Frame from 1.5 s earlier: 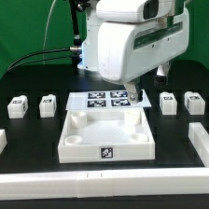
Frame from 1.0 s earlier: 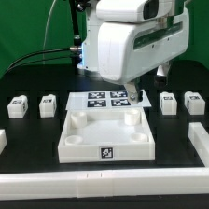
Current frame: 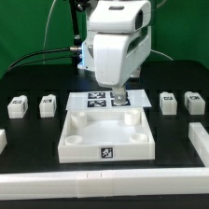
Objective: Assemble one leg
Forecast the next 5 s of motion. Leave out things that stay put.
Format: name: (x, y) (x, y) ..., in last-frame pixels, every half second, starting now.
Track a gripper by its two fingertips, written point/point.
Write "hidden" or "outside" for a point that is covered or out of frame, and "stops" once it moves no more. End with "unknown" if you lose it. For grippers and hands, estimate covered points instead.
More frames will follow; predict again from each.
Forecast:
white square tabletop: (106, 136) (106, 136) (106, 136) (106, 136) (106, 136) (106, 136) (106, 136) (106, 136) (105, 136) (109, 137) (130, 141)
gripper: (123, 102)/(133, 88) (122, 102)/(132, 88) (118, 105)/(117, 91) (116, 106)/(116, 92) (98, 112)/(98, 96) (94, 120)/(95, 103) (95, 124)/(96, 107) (95, 120)/(96, 110) (95, 116)/(96, 114) (95, 116)/(96, 114) (115, 120)/(115, 118)

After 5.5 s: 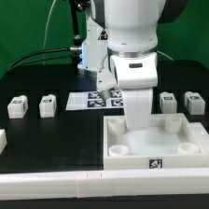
white square tabletop: (152, 144) (154, 150) stops
gripper: (133, 123)/(133, 121) (136, 130)/(135, 127) (136, 132)/(135, 124) (137, 138)/(134, 119) (137, 132)/(136, 114) (132, 108)/(136, 93) (128, 108)/(142, 94) (129, 101)/(158, 95) (159, 95)/(189, 91) (181, 90)/outside (181, 91)/outside

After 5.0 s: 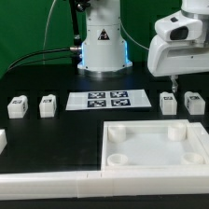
white table leg: (195, 103) (195, 103) (195, 103) (195, 103) (195, 103) (195, 103) (195, 103) (195, 103) (195, 103) (195, 101) (189, 78)
gripper: (181, 91)/outside (181, 91)/outside (178, 89)/(207, 87) (177, 88)/(205, 85) (183, 93)/outside (184, 95)/outside (184, 98)/outside (183, 104)/outside (189, 105)/(205, 104) (191, 103)/(203, 102) (185, 79)/(197, 78)

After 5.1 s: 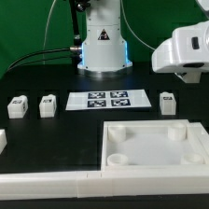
white table leg: (187, 73) (194, 71) (198, 73) (188, 78) (190, 81) (193, 86) (192, 98) (188, 108) (193, 113) (194, 122) (194, 131)
gripper: (184, 74)/(196, 74) (190, 72)/(203, 71) (193, 72)/(207, 71) (182, 74)/(197, 71) (183, 76)/(198, 74) (185, 79)/(201, 76) (180, 96)/(197, 94) (175, 97)/(193, 96) (187, 101)/(204, 99) (192, 115)/(207, 112) (188, 122)/(205, 120)

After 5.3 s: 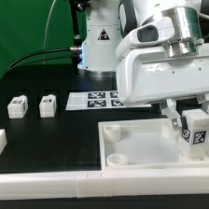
gripper: (185, 128)/(202, 125) (186, 128)/(202, 125) (178, 127)/outside (172, 125)/outside (167, 122)/(204, 115) (177, 119)/outside (175, 126)/outside (185, 123)/(202, 117) (185, 122)/(203, 118) (185, 120)/(206, 121) (191, 117)/(207, 123)

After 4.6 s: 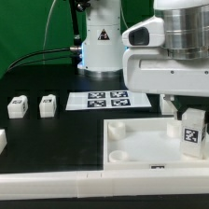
gripper: (186, 119)/(206, 121) (191, 117)/(207, 123) (181, 116)/outside (174, 128)/outside (178, 131)/(207, 122) (185, 129)/(202, 124) (183, 128)/(202, 126) (182, 127)/(201, 130) (185, 126)/(198, 132) (182, 124)/(204, 135) (176, 126)/outside

